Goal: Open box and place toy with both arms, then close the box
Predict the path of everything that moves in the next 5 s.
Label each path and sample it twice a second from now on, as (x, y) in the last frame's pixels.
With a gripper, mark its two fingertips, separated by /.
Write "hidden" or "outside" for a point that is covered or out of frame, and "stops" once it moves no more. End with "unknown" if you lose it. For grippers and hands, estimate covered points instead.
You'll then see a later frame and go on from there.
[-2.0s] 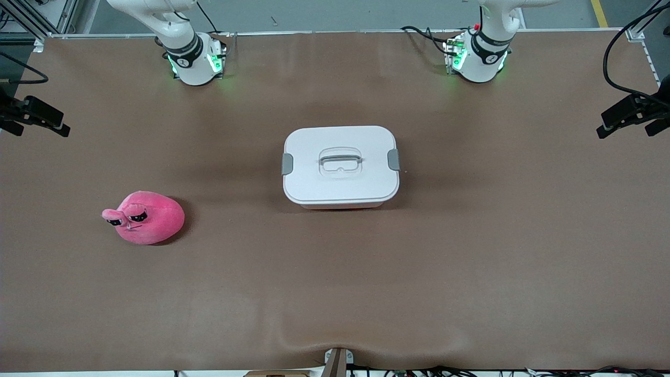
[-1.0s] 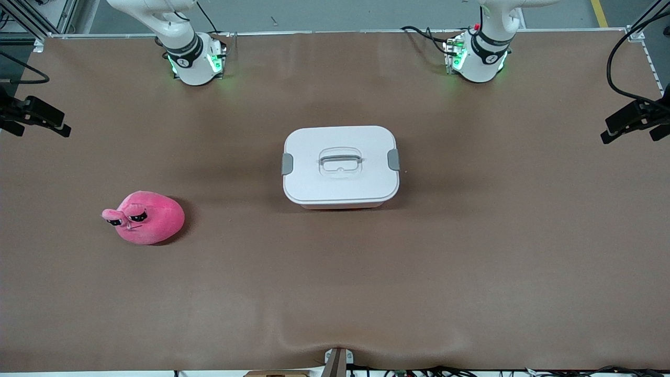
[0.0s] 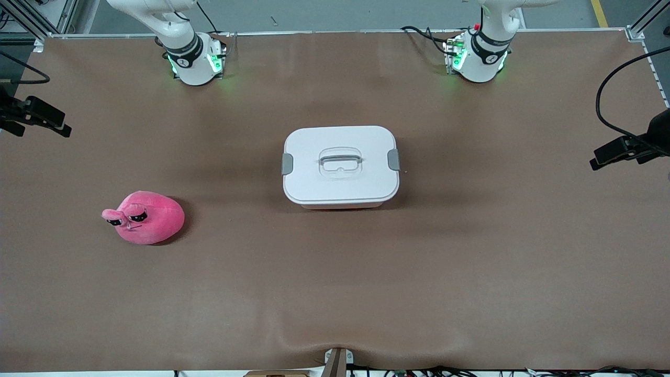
robot's left gripper: (594, 167)/(636, 161) (576, 173)/(614, 160) (547, 179)/(580, 160) (523, 182)/(553, 159) (497, 184)/(522, 157) (463, 187)/(484, 157) (437, 189)/(449, 156) (416, 191)/(425, 157) (390, 192)/(395, 158) (371, 186)/(374, 154) (360, 183)/(361, 152)
robot's right gripper: (25, 133)/(68, 133) (25, 133)/(68, 133) (33, 142)/(75, 143) (71, 168)/(108, 168) (87, 180)/(123, 179) (101, 205)/(135, 200) (113, 215)/(146, 207) (122, 213)/(153, 204) (121, 214)/(152, 204) (123, 214)/(154, 204) (130, 215)/(154, 207)

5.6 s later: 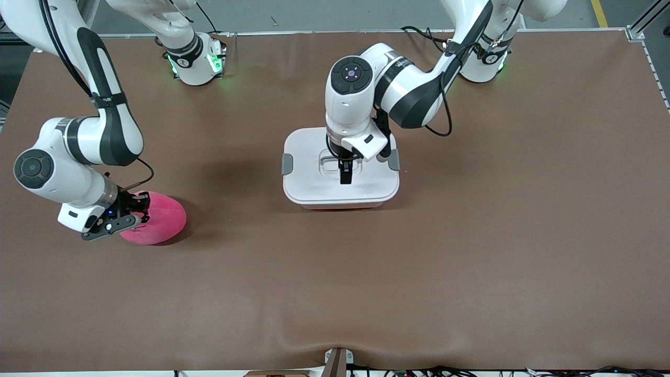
pink plush toy: (150, 218) (144, 231) (136, 228) (143, 229) (160, 220) (181, 205) (202, 191) (226, 176) (250, 158) (273, 153) (283, 151)
white box lid with grey handle: (340, 164) (340, 164) (340, 165) (340, 167) (342, 168) (346, 168) (350, 169) (387, 187) (415, 201) (455, 207) (486, 208)
robot's left gripper: (344, 180)/(343, 150) (342, 178)/(339, 150) (338, 175)/(337, 152) (338, 166)/(338, 163) (337, 165)/(337, 163) (334, 155)/(334, 153) (349, 167)/(348, 165) (387, 188)/(387, 186) (413, 200)/(412, 197) (455, 206)/(455, 204) (487, 208)/(486, 206)
robot's right gripper: (138, 214)/(144, 212) (122, 222)/(127, 219) (115, 219)/(119, 215) (125, 219)/(129, 215) (151, 213)/(154, 208) (174, 190)/(176, 185) (196, 170)/(197, 164) (222, 156)/(221, 151) (251, 134)/(250, 129) (280, 133)/(279, 128) (288, 131)/(287, 126)

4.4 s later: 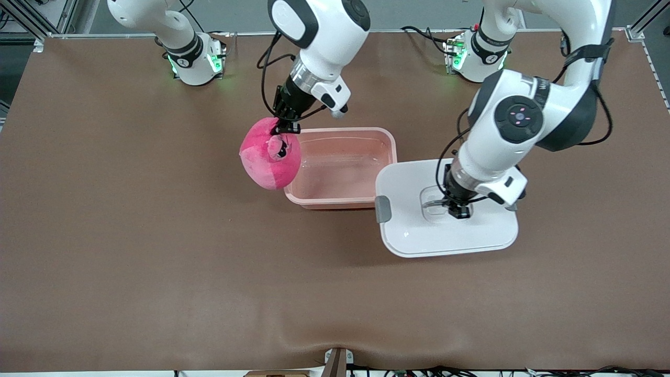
pink plush toy: (270, 154) (282, 152) (294, 154) (330, 169) stops
white box lid with grey handle: (447, 206) (479, 208) (501, 208) (509, 207) (508, 207) (507, 207) (506, 206) (497, 205) (482, 201) (467, 197) (458, 195)
robot's left gripper: (446, 206)/(446, 203) (479, 208)/(478, 205) (503, 209)/(502, 206) (509, 208)/(508, 205) (508, 207)/(507, 205) (507, 207)/(507, 205) (506, 207)/(505, 204) (498, 205)/(498, 203) (493, 204)/(493, 202) (470, 199)/(470, 196) (457, 195)/(457, 192)
robot's right gripper: (274, 133)/(273, 128) (286, 131)/(285, 127) (294, 134)/(291, 120) (293, 138)/(288, 110) (218, 176)/(229, 143) (163, 189)/(188, 159) (114, 195)/(146, 170) (90, 196)/(127, 175) (66, 181)/(106, 166) (53, 159)/(93, 150) (34, 138)/(77, 134)

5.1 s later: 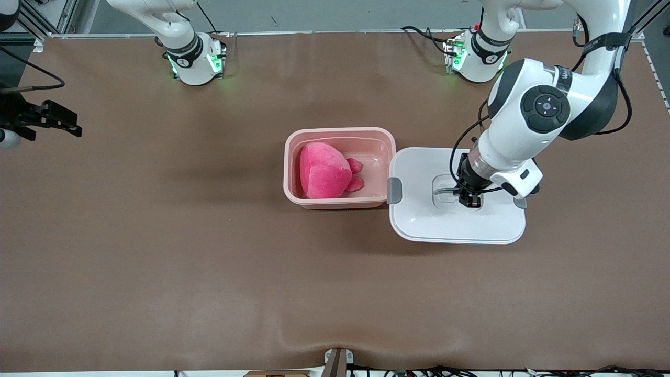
white box lid with grey handle: (457, 195) (441, 190) (421, 184) (396, 175) (372, 171) (357, 169) (347, 166) (343, 163) stops
robot's left gripper: (457, 195)/(456, 192) (441, 191)/(441, 188) (423, 183)/(423, 181) (395, 173)/(395, 171) (368, 167)/(367, 165) (353, 165)/(352, 163) (347, 166)/(347, 164) (339, 159)/(339, 157) (340, 163)/(339, 161) (337, 164)/(337, 162) (336, 166)/(336, 156)
robot's right gripper: (36, 137)/(79, 133) (48, 132)/(88, 133) (37, 129)/(78, 130) (30, 130)/(71, 131) (29, 130)/(71, 131) (24, 127)/(68, 129) (22, 128)/(67, 129) (25, 132)/(69, 133) (34, 138)/(76, 138) stops

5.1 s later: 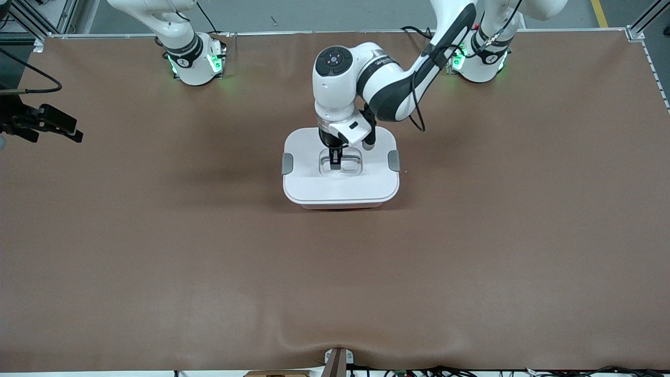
robot's left gripper: (336, 168)/(336, 152) (363, 180)/(361, 150) (418, 211)/(417, 178) (468, 222)/(474, 188) (518, 226)/(529, 192) (562, 212)/(583, 183) (575, 190)/(609, 170) (593, 161)/(639, 151) (617, 131)/(662, 124) (615, 124)/(661, 119) (606, 125)/(651, 121)

